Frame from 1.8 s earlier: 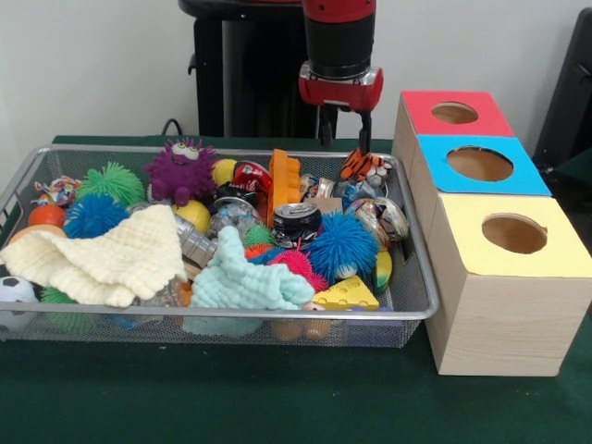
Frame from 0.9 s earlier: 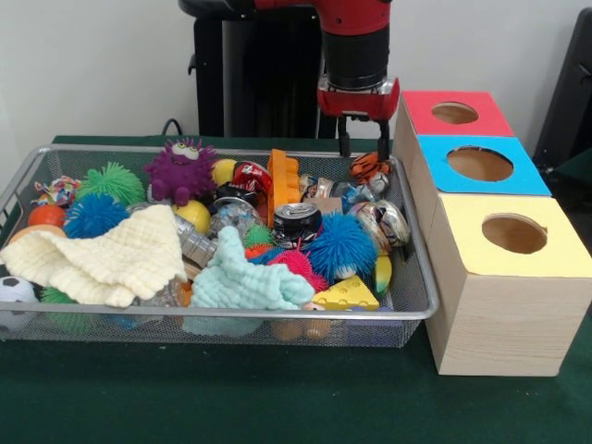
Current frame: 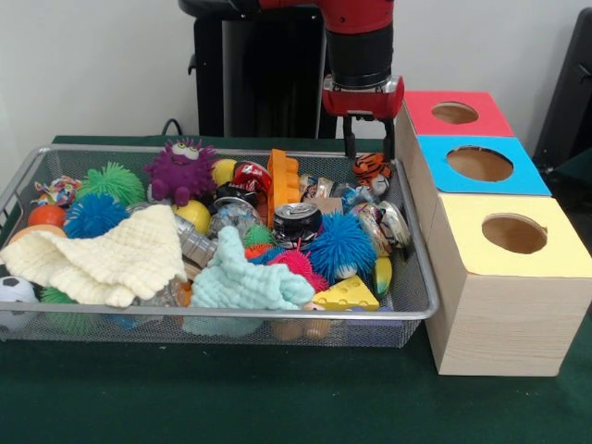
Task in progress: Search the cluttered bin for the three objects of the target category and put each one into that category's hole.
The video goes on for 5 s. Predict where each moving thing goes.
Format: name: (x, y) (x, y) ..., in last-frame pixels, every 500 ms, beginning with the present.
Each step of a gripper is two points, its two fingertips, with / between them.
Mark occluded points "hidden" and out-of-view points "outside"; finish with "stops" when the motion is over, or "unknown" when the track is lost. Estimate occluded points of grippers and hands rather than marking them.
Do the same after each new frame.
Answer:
orange striped plush tiger: (372, 172) (374, 174) (374, 175) (375, 182) (374, 185) (382, 168) (394, 140) (395, 126) (391, 124) (382, 116) (394, 89)
gripper: (380, 159)/(352, 158) (388, 168)/(361, 168) (387, 168)/(360, 168) (375, 175)/(375, 175) (373, 181)/(373, 181) (381, 159)/(380, 159) (398, 124)/(398, 124) (401, 109)/(401, 109) (389, 108)/(389, 108) (378, 104)/(378, 104) (391, 72)/(390, 72)

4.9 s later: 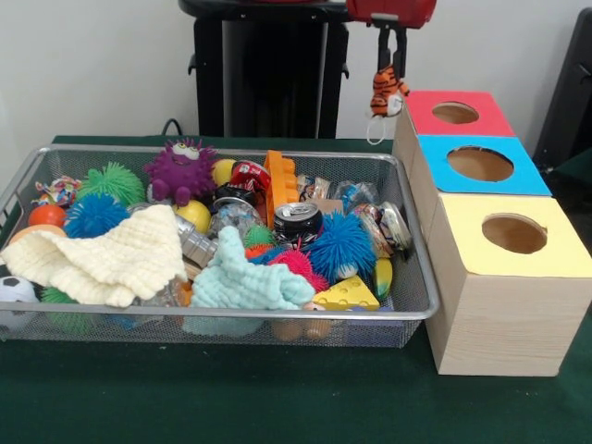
orange striped plush tiger: (388, 92) (419, 75) (441, 66) (445, 66) (460, 62) (475, 54) (474, 56) (469, 68) (467, 80) (475, 80) (480, 78)
gripper: (383, 81)/(383, 81) (416, 58)/(416, 58) (440, 49)/(440, 49) (440, 53)/(440, 53) (455, 48)/(455, 48) (472, 38)/(472, 38) (471, 41)/(471, 41) (466, 54)/(466, 54) (465, 64)/(465, 64) (472, 65)/(472, 65) (478, 63)/(478, 63)

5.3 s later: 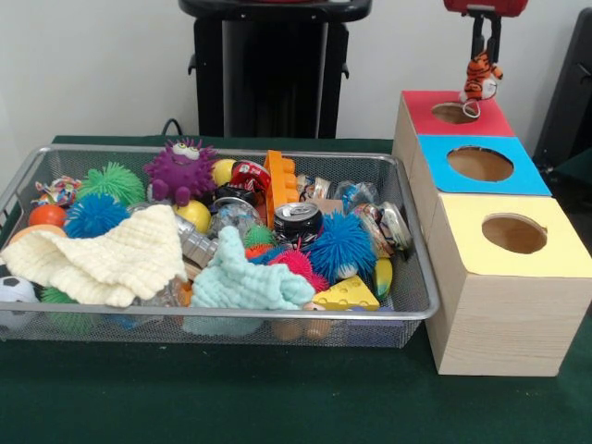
orange striped plush tiger: (481, 78) (473, 88) (467, 95) (463, 99) (456, 101) (448, 97) (450, 94) (458, 100) (463, 109) stops
gripper: (478, 63)/(478, 63) (465, 77)/(465, 77) (458, 86)/(458, 86) (453, 87)/(453, 87) (447, 90)/(447, 90) (439, 80)/(438, 80) (440, 79)/(440, 79) (457, 92)/(457, 92) (458, 104)/(457, 104) (463, 110)/(449, 109) (473, 111)/(444, 108)

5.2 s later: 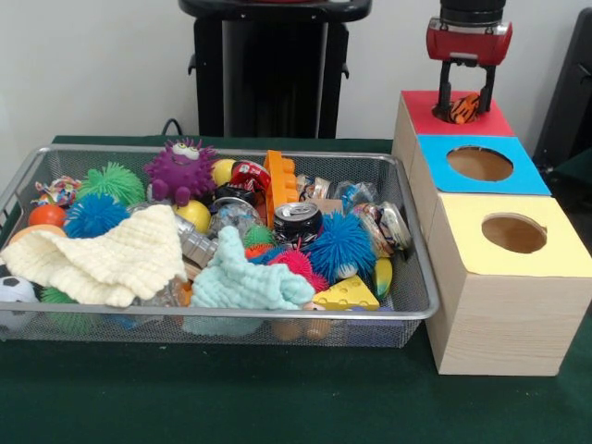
gripper: (472, 111)/(443, 108) (471, 111)/(442, 108) (467, 107)/(438, 103) (465, 84)/(436, 80) (473, 72)/(443, 68) (472, 81)/(442, 77) (464, 94)/(436, 89) (462, 96)/(434, 91) (449, 93)/(447, 93) stops

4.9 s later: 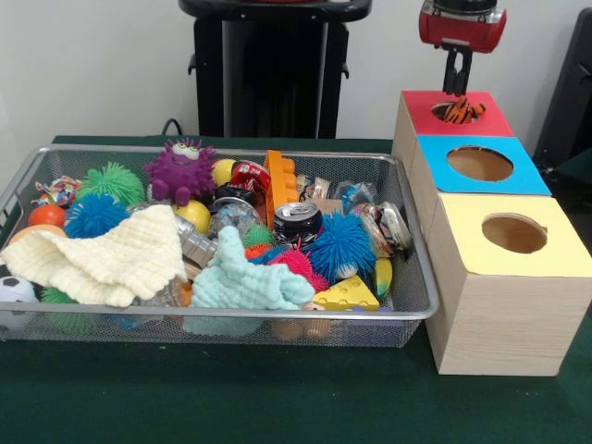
gripper: (448, 94)/(448, 94) (447, 111)/(447, 111) (435, 150)/(435, 150) (438, 141)/(438, 141) (455, 109)/(455, 109) (463, 101)/(463, 101) (451, 103)/(451, 103) (431, 100)/(431, 100) (414, 103)/(414, 103) (393, 121)/(393, 121) (384, 146)/(384, 146)

